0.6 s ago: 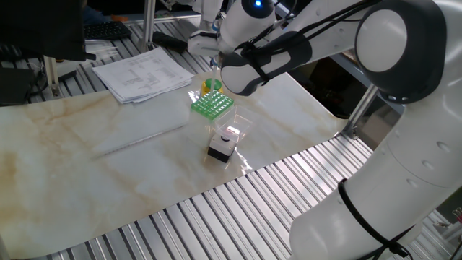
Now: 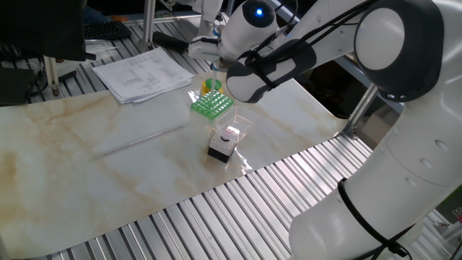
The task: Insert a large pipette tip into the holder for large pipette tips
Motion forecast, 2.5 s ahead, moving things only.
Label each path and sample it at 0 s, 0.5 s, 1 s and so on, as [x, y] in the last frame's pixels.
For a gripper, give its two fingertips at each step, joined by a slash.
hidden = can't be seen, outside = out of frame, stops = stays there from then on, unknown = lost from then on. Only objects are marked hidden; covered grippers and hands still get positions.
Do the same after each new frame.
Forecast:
robot gripper: [212, 69]/[218, 70] [211, 69]/[218, 71] [211, 70]/[218, 72] [210, 71]/[219, 73] [203, 70]/[226, 75] [201, 69]/[227, 76]

